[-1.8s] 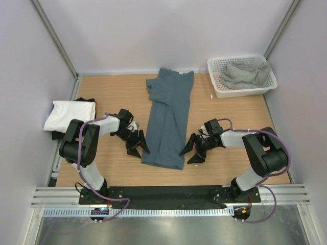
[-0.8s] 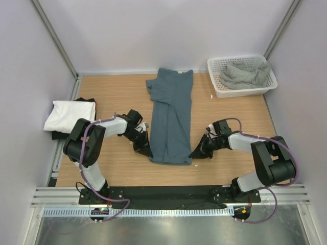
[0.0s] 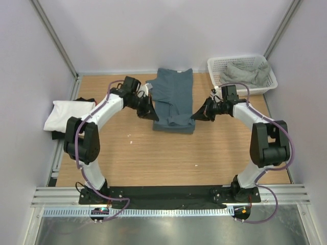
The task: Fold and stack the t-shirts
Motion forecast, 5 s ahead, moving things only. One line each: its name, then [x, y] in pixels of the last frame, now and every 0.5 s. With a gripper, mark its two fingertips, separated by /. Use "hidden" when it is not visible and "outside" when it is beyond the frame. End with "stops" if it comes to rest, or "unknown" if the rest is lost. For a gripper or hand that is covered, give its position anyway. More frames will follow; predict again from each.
blue-gray t-shirt: [173, 100] [175, 98] [175, 96] [174, 95] [174, 95] [174, 95] [174, 95] [174, 96] [173, 97] [171, 107] [171, 110]
robot's left gripper: [159, 120]/[159, 120] [161, 107]/[161, 107] [159, 100]/[159, 100] [148, 95]/[159, 94] [150, 125]/[159, 120] [155, 123]/[162, 117] [156, 123]/[163, 117] [160, 123]/[161, 122] [158, 120]/[158, 120] [152, 123]/[152, 122] [149, 117]/[149, 116]
robot's right gripper: [192, 118]/[192, 118] [188, 96]/[188, 96] [187, 93]/[187, 93] [192, 88]/[197, 92] [194, 113]/[198, 118] [193, 116]/[198, 120] [192, 118]/[196, 123] [192, 118]/[193, 119] [193, 118]/[194, 118] [196, 118]/[196, 119] [196, 115]/[196, 115]

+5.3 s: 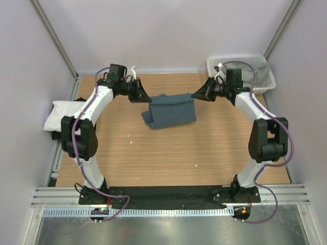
blue-gray t-shirt: [171, 111] [170, 109] [170, 109] [170, 109] [171, 108] [173, 108] [168, 110] [136, 109] [113, 96] [95, 93] [81, 102]
robot's left gripper: [151, 101]/[151, 101] [139, 88]/[149, 85] [133, 121]/[141, 114] [139, 120]/[146, 111] [150, 115]/[157, 108] [163, 114]/[167, 110] [158, 111]/[159, 110] [129, 107]/[130, 107] [106, 95]/[108, 95] [88, 89]/[89, 89] [68, 100]/[70, 100]
robot's right gripper: [193, 96]/[193, 97] [190, 76]/[195, 79] [186, 93]/[192, 96] [179, 102]/[185, 105] [180, 109]/[186, 111] [180, 109]/[186, 112] [183, 106]/[189, 108] [192, 96]/[199, 95] [193, 99]/[200, 99] stops

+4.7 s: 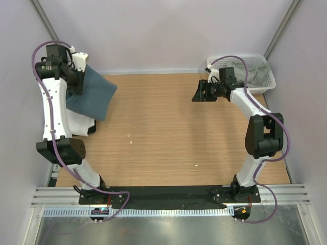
blue-gray t-shirt: [90, 94] [78, 105] [73, 112] [70, 116] [66, 117] [65, 117] [65, 117] [65, 117] [65, 117] [66, 118] [67, 119]
robot's left gripper: [80, 92]/[81, 92] [65, 103]/[66, 103] [62, 115]/[64, 115] [55, 114]/[57, 114] [55, 85]/[75, 88] [90, 87]/[108, 89] [72, 104]/[91, 108] [65, 104]/[65, 104] [50, 108]/[50, 108] [46, 113]/[46, 113] [50, 117]/[50, 117]
robot's right gripper: [192, 100]/[199, 100] [192, 100]/[199, 100] [192, 102]/[200, 102] [192, 103]/[200, 103] [192, 103]/[200, 103] [205, 104]/[221, 104] [213, 105]/[227, 106] [212, 106]/[226, 107] [212, 108]/[225, 109] stops

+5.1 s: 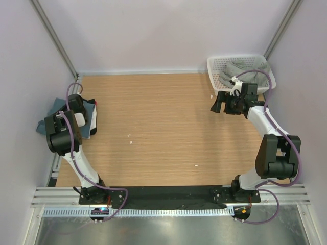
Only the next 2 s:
robot's left gripper: [50, 118]/[50, 118] [51, 122]/[51, 122] [49, 119]/[49, 119] [43, 82]/[43, 82] [77, 65]/[96, 64]
robot's right gripper: [212, 109]/[225, 111] [212, 110]/[225, 111] [212, 112]/[225, 113] [212, 110]/[226, 112] [223, 101]/[240, 101]

